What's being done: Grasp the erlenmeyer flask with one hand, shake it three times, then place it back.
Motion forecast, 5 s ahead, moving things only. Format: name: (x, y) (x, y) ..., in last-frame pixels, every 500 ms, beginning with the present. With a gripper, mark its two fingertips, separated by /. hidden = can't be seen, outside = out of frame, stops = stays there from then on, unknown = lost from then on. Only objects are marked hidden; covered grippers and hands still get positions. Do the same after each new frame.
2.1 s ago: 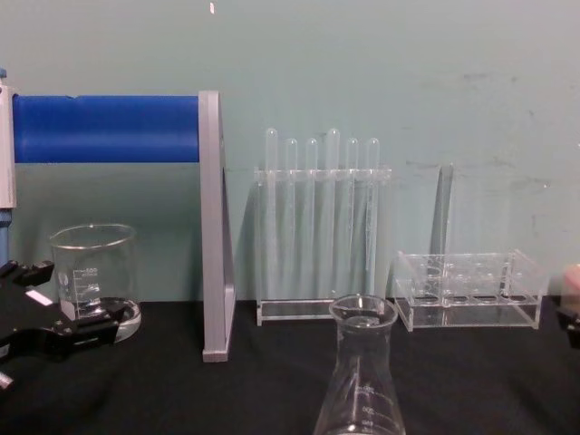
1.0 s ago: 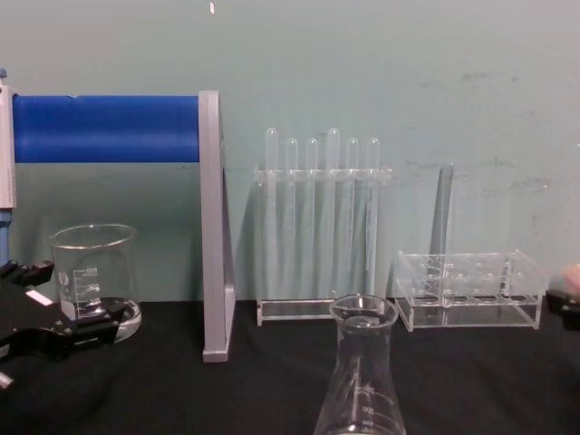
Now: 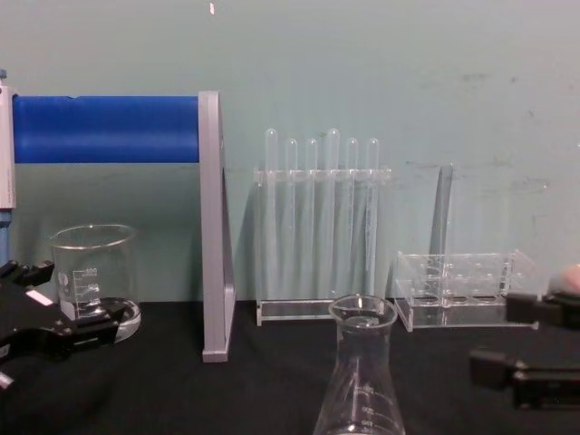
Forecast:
glass erlenmeyer flask: (361, 410) (361, 410) (361, 410) (361, 410) (361, 410) (361, 410) (361, 410) (363, 405) (363, 405) (362, 355) (424, 259)
robot's right gripper: (472, 362)/(506, 305) (395, 381)/(427, 322) (355, 367)/(390, 314) (334, 353)/(373, 306) (332, 350)/(371, 304) (333, 350)/(372, 304) (336, 343)/(366, 308) (344, 335)/(361, 315) (343, 335)/(361, 315) (348, 273)/(369, 255) (422, 180)/(454, 170)

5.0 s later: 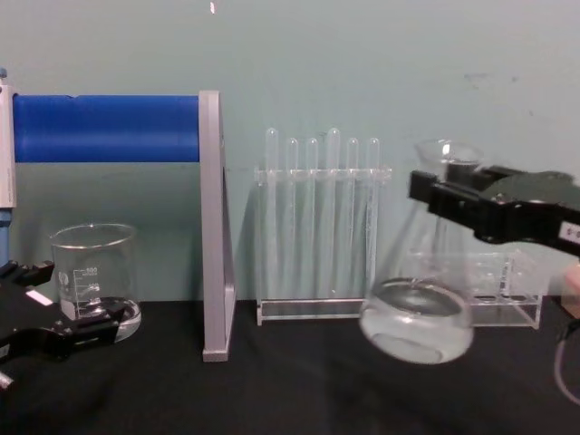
glass erlenmeyer flask: (424, 259) (489, 273) (435, 277) (407, 270) (440, 264) (494, 261) (462, 265) (368, 281) (449, 275) (509, 275) (470, 281)
robot's right gripper: (422, 180)/(454, 170) (507, 201)/(545, 196) (444, 200)/(481, 194) (282, 208)/(316, 197) (330, 200)/(365, 190) (513, 188)/(553, 182) (441, 191)/(477, 182) (323, 211)/(356, 199) (418, 202)/(452, 192) (550, 203)/outside (451, 204)/(486, 196)

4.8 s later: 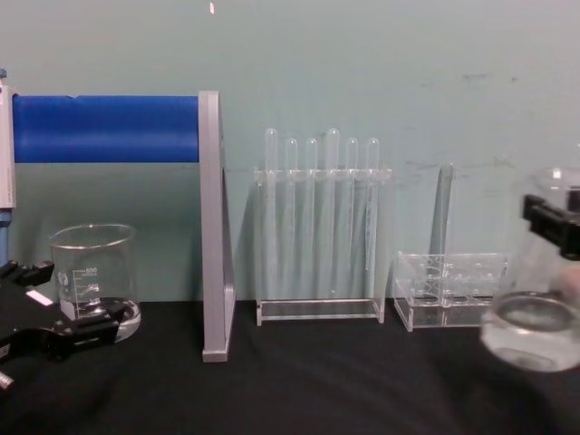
glass erlenmeyer flask: (543, 276) (361, 289) (384, 287) (480, 284) (529, 285) (385, 301) (366, 304) (363, 322) (363, 351) (365, 378) (365, 386)
robot's right gripper: (527, 203)/(565, 196) (347, 214)/(380, 203) (374, 212)/(407, 201) (543, 206)/outside (525, 208)/(562, 201) (373, 224)/(405, 213) (353, 226)/(384, 214) (351, 239)/(380, 225) (349, 271)/(374, 253) (352, 306)/(374, 286) (353, 315)/(374, 295)

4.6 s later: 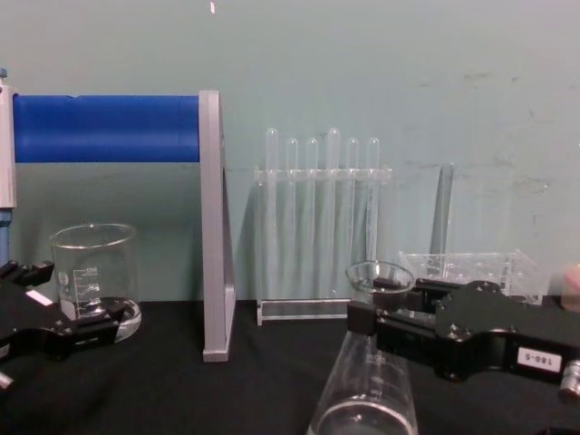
glass erlenmeyer flask: (365, 382) (365, 387) (364, 392) (365, 395) (367, 398) stops
robot's right gripper: (353, 308)/(374, 288) (352, 317)/(373, 297) (350, 319)/(371, 299) (349, 322)/(370, 302) (351, 329)/(372, 309) (352, 330)/(373, 310) (352, 329)/(373, 310) (352, 330)/(373, 311) (342, 339)/(382, 303) (340, 343)/(386, 301) (340, 344)/(386, 302)

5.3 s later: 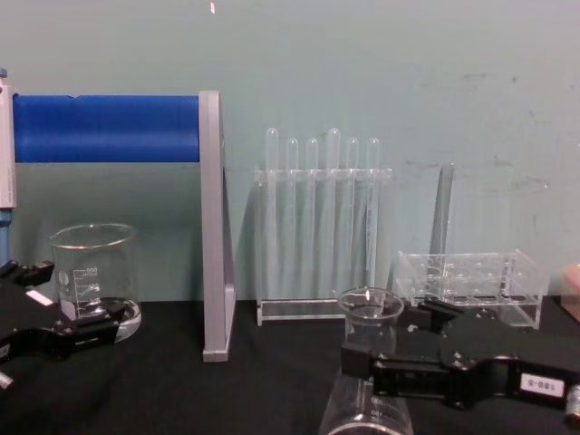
robot's right gripper: (343, 351)/(386, 306) (405, 356)/(443, 307) (501, 290)/(553, 263) (483, 300)/(545, 284) (450, 334)/(511, 315) stops

